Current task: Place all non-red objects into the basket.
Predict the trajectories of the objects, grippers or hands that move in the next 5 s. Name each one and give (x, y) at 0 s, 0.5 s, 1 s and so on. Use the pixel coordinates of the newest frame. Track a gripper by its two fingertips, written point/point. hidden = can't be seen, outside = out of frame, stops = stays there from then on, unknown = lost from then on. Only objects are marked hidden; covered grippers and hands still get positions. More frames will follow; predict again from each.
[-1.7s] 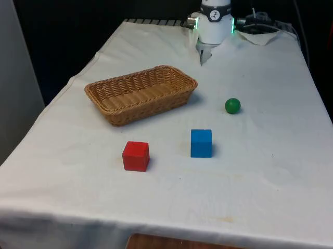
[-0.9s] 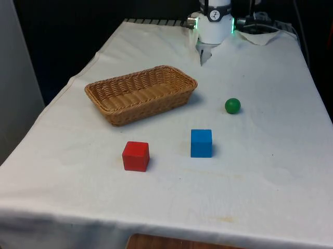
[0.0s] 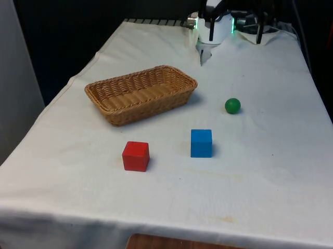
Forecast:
black two-finger gripper: (211, 40)/(258, 43) (216, 48)/(264, 51) (221, 55)/(270, 58) (223, 62)/(273, 66) (217, 70)/(266, 74) (211, 77)/(259, 81) (204, 86)/(251, 89) (195, 98)/(240, 100) (191, 108)/(234, 110) (186, 122)/(227, 122) (181, 133)/(221, 133)

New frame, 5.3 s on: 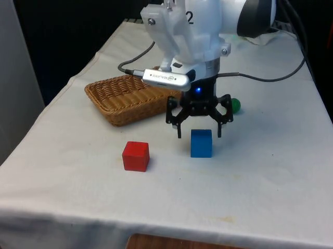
blue cube: (201, 143) (201, 143) (200, 142) (196, 133) (187, 115) (177, 95) (167, 72) (159, 52) (150, 42) (143, 43) (138, 53)
black two-finger gripper: (180, 137)/(220, 137) (182, 149)/(221, 147) (186, 149)/(216, 147) (184, 141)/(209, 140) (175, 124)/(200, 123) (165, 103)/(190, 102) (156, 81)/(180, 79) (148, 61)/(172, 60) (140, 50)/(163, 49) (132, 51)/(155, 50) (127, 60)/(150, 60)

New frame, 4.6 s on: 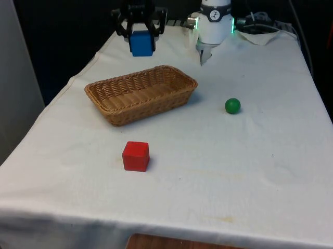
blue cube: (142, 44) (137, 55) (132, 67) (127, 78) (128, 89) (129, 95) stops
black two-finger gripper: (131, 51)/(154, 50) (126, 62)/(149, 62) (122, 73)/(143, 74) (117, 84)/(138, 86) (118, 93)/(139, 95) (116, 97)/(141, 99) (114, 95)/(143, 97) (118, 84)/(150, 85) (126, 67)/(159, 68) (140, 53)/(175, 53) (155, 38)/(192, 37)

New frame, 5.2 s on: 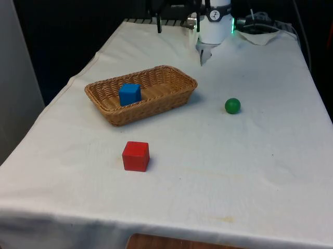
black two-finger gripper: (160, 33)/(198, 32) (182, 25)/(222, 24) (202, 32)/(241, 30) (219, 44)/(257, 42) (233, 59)/(270, 58) (233, 76)/(269, 74) (228, 91)/(263, 89) (220, 99)/(255, 98) (215, 104)/(248, 102) (216, 108)/(245, 106) (217, 107)/(240, 106)

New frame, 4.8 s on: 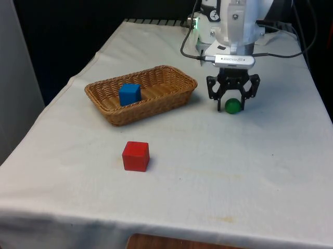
green ball: (233, 106) (227, 96) (220, 86) (210, 76) (197, 67) (182, 67) (171, 78) (168, 88) stops
black two-finger gripper: (219, 110)/(242, 109) (215, 101)/(236, 100) (210, 91)/(230, 91) (201, 82)/(220, 81) (188, 73)/(207, 72) (174, 73)/(192, 72) (162, 84)/(180, 83) (156, 90)/(178, 88) (154, 85)/(181, 83) (154, 78)/(184, 75) (154, 70)/(188, 67)

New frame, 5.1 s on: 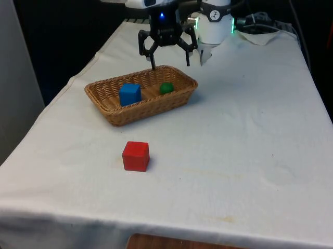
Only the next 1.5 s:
black two-finger gripper: (154, 69)/(188, 66) (163, 70)/(199, 67) (171, 70)/(209, 68) (180, 71)/(219, 70)

